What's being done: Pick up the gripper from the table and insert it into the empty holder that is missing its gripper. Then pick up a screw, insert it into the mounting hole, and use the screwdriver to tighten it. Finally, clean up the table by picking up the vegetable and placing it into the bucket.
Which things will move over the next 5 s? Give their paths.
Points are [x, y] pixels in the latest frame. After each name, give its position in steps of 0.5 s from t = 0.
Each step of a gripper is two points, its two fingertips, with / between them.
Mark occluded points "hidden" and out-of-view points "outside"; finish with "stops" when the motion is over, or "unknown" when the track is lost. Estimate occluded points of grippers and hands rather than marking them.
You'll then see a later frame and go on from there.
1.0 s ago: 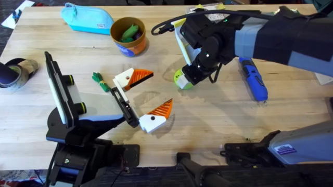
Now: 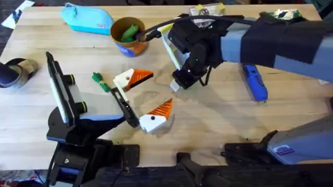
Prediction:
robot's right gripper: [178, 87]/[183, 83] [180, 85]/[180, 85] [179, 70]/[179, 70] [159, 56]/[159, 56] [129, 64]/[129, 64] [129, 71]/[129, 71] [128, 73]/[128, 73] [126, 77]/[126, 77] [131, 80]/[131, 80] stops

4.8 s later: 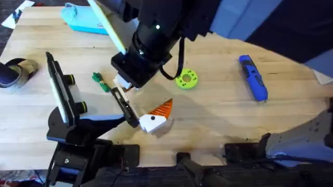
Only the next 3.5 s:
robot's right gripper: [131, 82]/[131, 82] [132, 80]/[132, 80] [127, 77]/[127, 77] stops

